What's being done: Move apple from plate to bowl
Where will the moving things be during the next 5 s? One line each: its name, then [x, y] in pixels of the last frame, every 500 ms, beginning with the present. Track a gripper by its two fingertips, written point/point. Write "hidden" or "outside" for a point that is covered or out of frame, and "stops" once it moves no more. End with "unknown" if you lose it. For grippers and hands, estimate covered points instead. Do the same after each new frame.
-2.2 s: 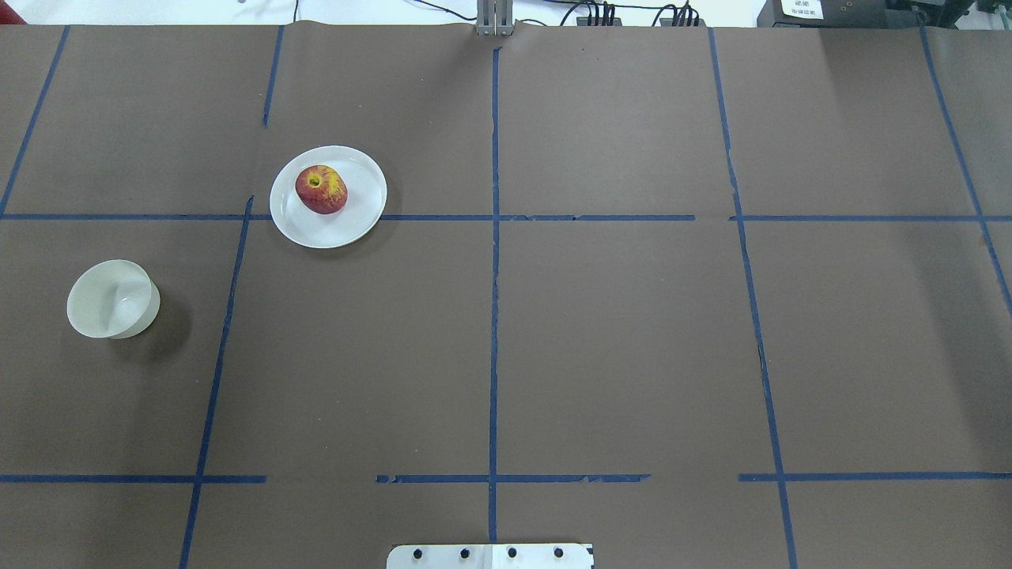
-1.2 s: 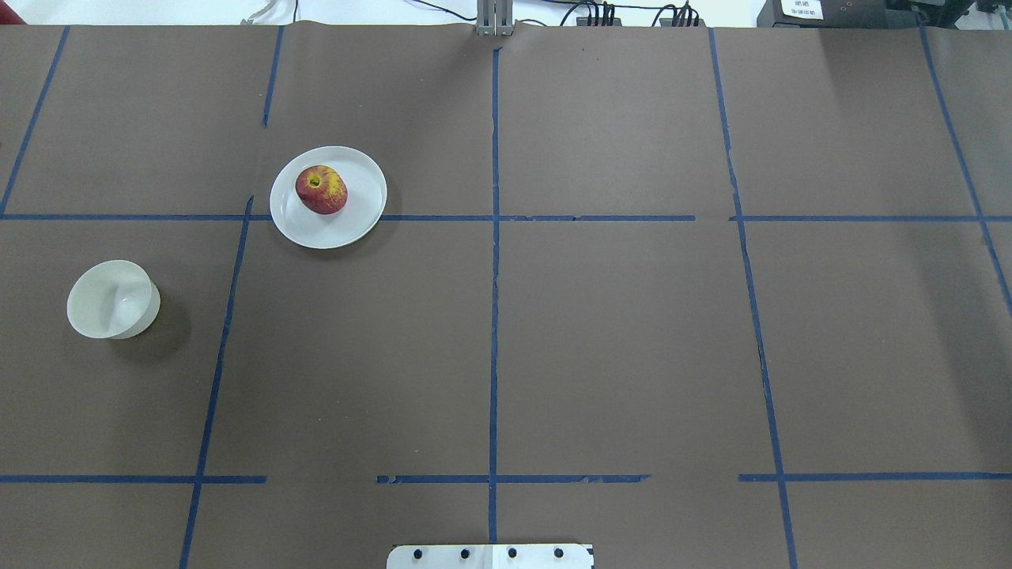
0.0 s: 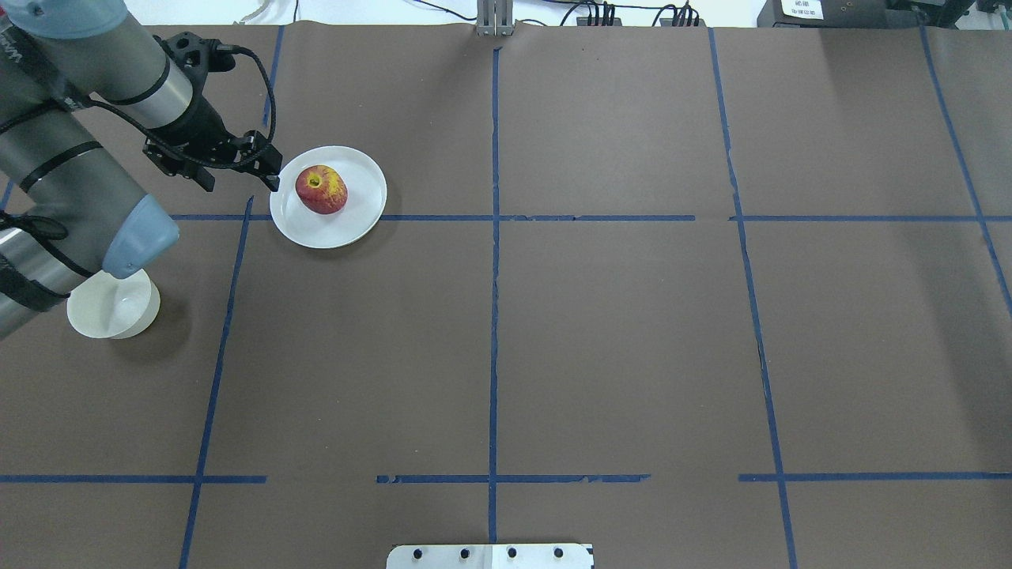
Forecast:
red-yellow apple: [321, 190] [321, 190] [321, 190] [321, 190] [321, 190] [300, 172] [269, 159] [179, 207] [87, 259] [80, 280] [99, 295]
robot's left gripper: [215, 185]/[275, 186] [255, 173]/[313, 172] [281, 177]/[336, 174] [289, 185]/[342, 183] [296, 197]/[348, 195] [301, 194]/[343, 193] [254, 168]/[295, 166] [156, 214]/[201, 216] [61, 268]/[106, 271] [60, 287]/[105, 288] [83, 303]/[126, 304]

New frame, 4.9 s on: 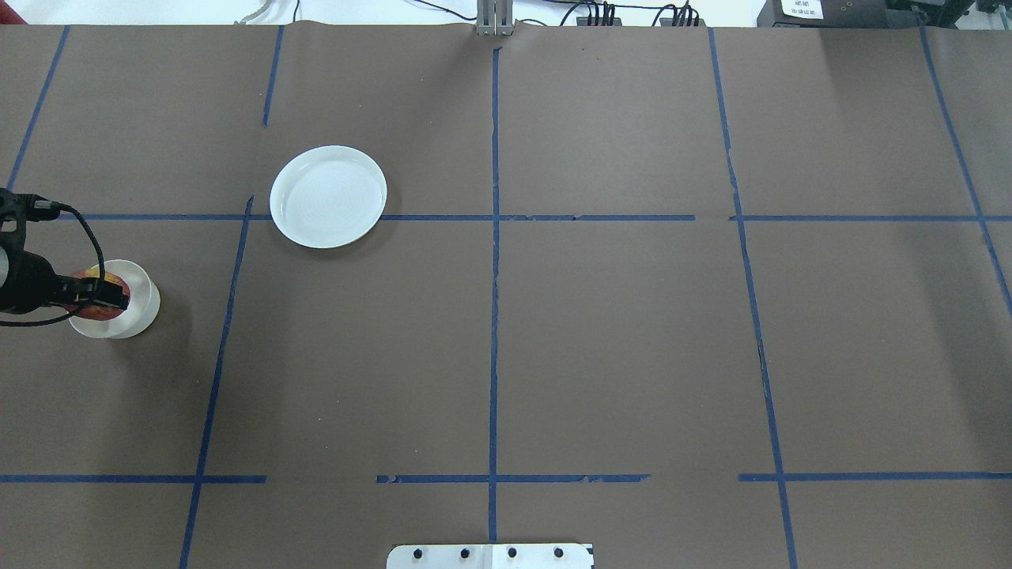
red-yellow apple: [98, 294] [105, 298] [120, 300] stops
robot's left gripper: [80, 301]/[123, 302] [88, 306]/[131, 308] [77, 303]/[135, 306] [64, 277]/[119, 287] outside/[39, 245] outside outside outside outside stops

